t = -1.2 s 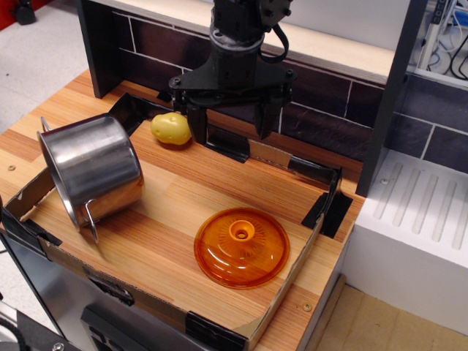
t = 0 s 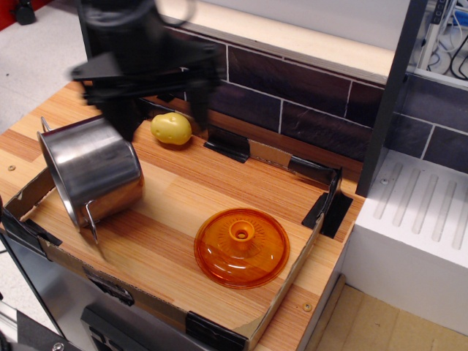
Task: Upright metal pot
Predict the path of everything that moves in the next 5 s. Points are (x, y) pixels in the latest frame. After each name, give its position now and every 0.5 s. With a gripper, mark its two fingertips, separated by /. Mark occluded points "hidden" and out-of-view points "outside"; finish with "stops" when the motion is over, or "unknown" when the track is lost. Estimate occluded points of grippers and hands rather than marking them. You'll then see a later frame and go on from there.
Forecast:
metal pot: (92, 170) (92, 170) (92, 170) (94, 170) (95, 170) (100, 164) (102, 159) (87, 163) (72, 165) (82, 166) (91, 172)
black gripper: (128, 140)/(202, 130) (63, 148)/(137, 151) (20, 156)/(89, 171) (29, 170)/(91, 184) (41, 186)/(103, 194) (51, 200)/(112, 207) (78, 201)/(110, 207) (61, 199)/(94, 203) (45, 193)/(80, 196) (82, 177)/(114, 182) (102, 167)/(136, 174)

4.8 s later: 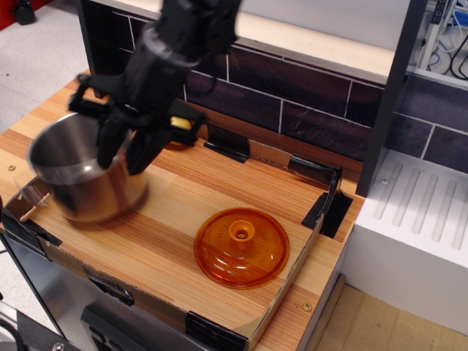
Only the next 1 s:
metal pot: (88, 167) (95, 179) (94, 183)
black gripper: (104, 167)/(134, 173) (100, 168)/(139, 176) (45, 184)/(115, 189)

